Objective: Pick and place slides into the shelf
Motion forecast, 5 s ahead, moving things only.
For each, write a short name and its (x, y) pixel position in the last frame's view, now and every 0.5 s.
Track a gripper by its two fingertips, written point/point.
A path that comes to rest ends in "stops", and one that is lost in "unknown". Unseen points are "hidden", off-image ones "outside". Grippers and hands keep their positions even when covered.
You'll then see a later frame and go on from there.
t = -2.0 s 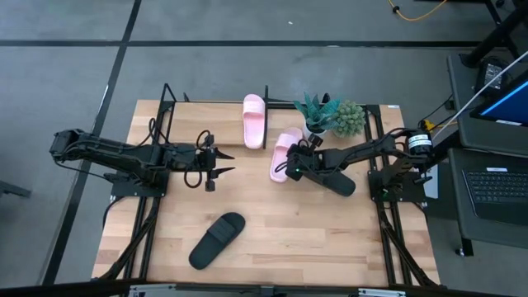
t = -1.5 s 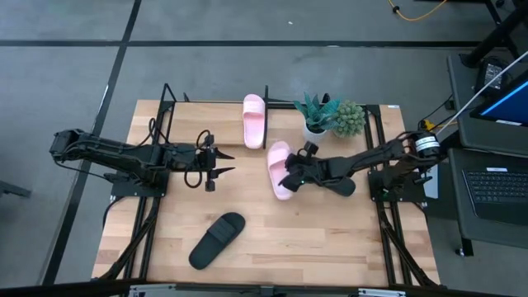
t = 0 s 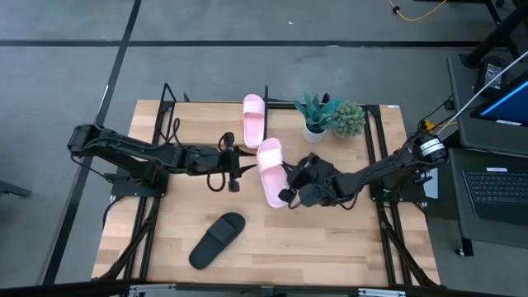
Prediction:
pink slide sandal: (272, 172) (276, 167) (276, 163) (275, 159) (275, 157) (274, 155) (273, 155) (272, 155) (268, 151) (257, 148) (241, 131)
robot's left gripper: (256, 156)/(257, 165) (256, 163)/(257, 171) (265, 159)/(266, 167) (266, 149)/(268, 157) (264, 144)/(266, 151) (263, 142)/(266, 150) (264, 143)/(265, 147) (264, 145)/(264, 145) (260, 141)/(260, 141) (249, 138)/(249, 138) (228, 121)/(228, 121)
robot's right gripper: (282, 163)/(282, 163) (287, 158)/(287, 158) (286, 151)/(286, 151) (286, 150)/(286, 150) (285, 151)/(285, 151) (283, 153)/(284, 152) (283, 153)/(283, 153) (282, 153)/(283, 153) (279, 160)/(284, 154) (283, 167)/(288, 161) (285, 164)/(285, 164)

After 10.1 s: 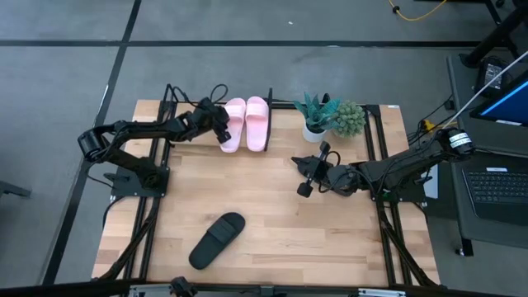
robot's left gripper: (226, 113)/(230, 119) (229, 114)/(233, 121) (216, 119)/(219, 124) (217, 132)/(217, 132) (219, 139)/(219, 139) (223, 142)/(223, 142) (220, 134)/(220, 134) (216, 129)/(216, 129) (222, 150)/(222, 150) (223, 157)/(223, 157) (223, 159)/(223, 159)
robot's right gripper: (292, 159)/(292, 159) (292, 159)/(292, 159) (292, 159)/(292, 159) (292, 159)/(292, 158) (291, 160)/(292, 160) (291, 160)/(292, 160) (291, 160)/(292, 160) (292, 160)/(292, 160) (295, 162)/(295, 162) (321, 172)/(321, 172) (328, 173)/(328, 173)

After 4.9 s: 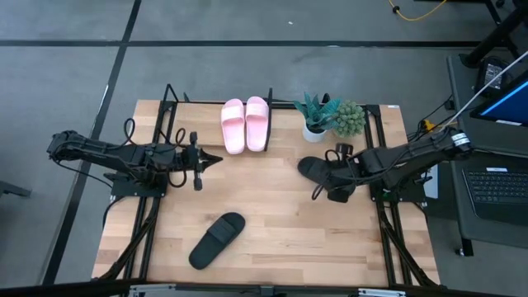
black slide sandal: (326, 175) (326, 175) (326, 175) (326, 175) (326, 175) (326, 175) (325, 175) (324, 175) (321, 176) (310, 177) (298, 177)
robot's right gripper: (329, 173)/(329, 173) (329, 175)/(329, 173) (333, 178)/(332, 171) (332, 176)/(332, 170) (330, 172)/(330, 167) (330, 174)/(330, 168) (331, 174)/(331, 169) (328, 173)/(328, 168) (325, 171)/(325, 170) (311, 174)/(312, 174) (300, 173)/(300, 173)

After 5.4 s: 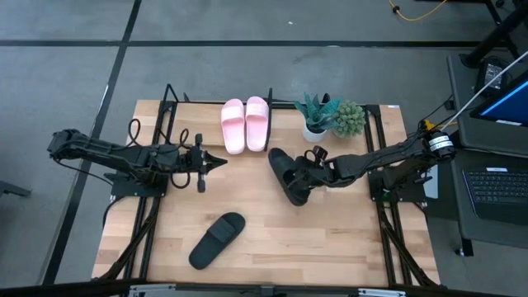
black slide sandal: (289, 177) (285, 167) (281, 168) (276, 164) (270, 159) (263, 153) (257, 148) (259, 145) (260, 134) (255, 130) (256, 124)
robot's left gripper: (228, 162)/(228, 162) (232, 165)/(232, 165) (234, 165)/(234, 165) (234, 159)/(234, 159) (232, 152)/(232, 152) (232, 152)/(232, 152) (232, 151)/(232, 151) (231, 146)/(233, 154) (229, 138)/(232, 147) (244, 135)/(248, 144) (249, 126)/(254, 134)
robot's right gripper: (296, 169)/(296, 169) (295, 160)/(295, 160) (291, 160)/(291, 160) (287, 148)/(287, 148) (279, 144)/(279, 144) (276, 145)/(276, 145) (269, 139)/(269, 139) (269, 139)/(269, 139) (271, 127)/(271, 127) (266, 121)/(266, 121) (264, 121)/(264, 121)

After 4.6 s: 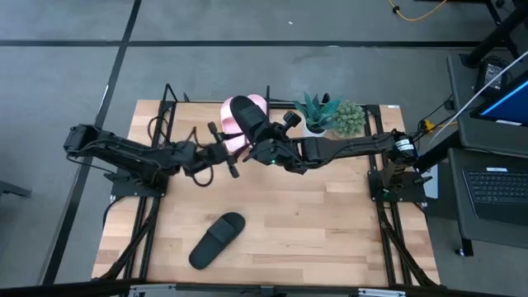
black slide sandal: (254, 129) (257, 123) (255, 123) (254, 124) (254, 124) (252, 124) (243, 125) (230, 121) (218, 117) (210, 116) (208, 118)
robot's left gripper: (247, 133)/(251, 142) (247, 123)/(252, 131) (245, 118)/(251, 126) (244, 117)/(249, 124) (246, 120)/(247, 121) (246, 120)/(246, 121) (238, 114)/(238, 114) (219, 103)/(219, 103) (202, 101)/(202, 101) (201, 107)/(201, 107) (195, 110)/(195, 110)
robot's right gripper: (265, 121)/(265, 121) (264, 122)/(264, 122) (262, 127)/(262, 127) (262, 127)/(262, 127) (262, 127)/(262, 127) (262, 128)/(262, 128) (257, 138)/(260, 132) (266, 141)/(267, 139) (277, 148)/(277, 148) (274, 160)/(275, 160) (291, 157)/(291, 157)

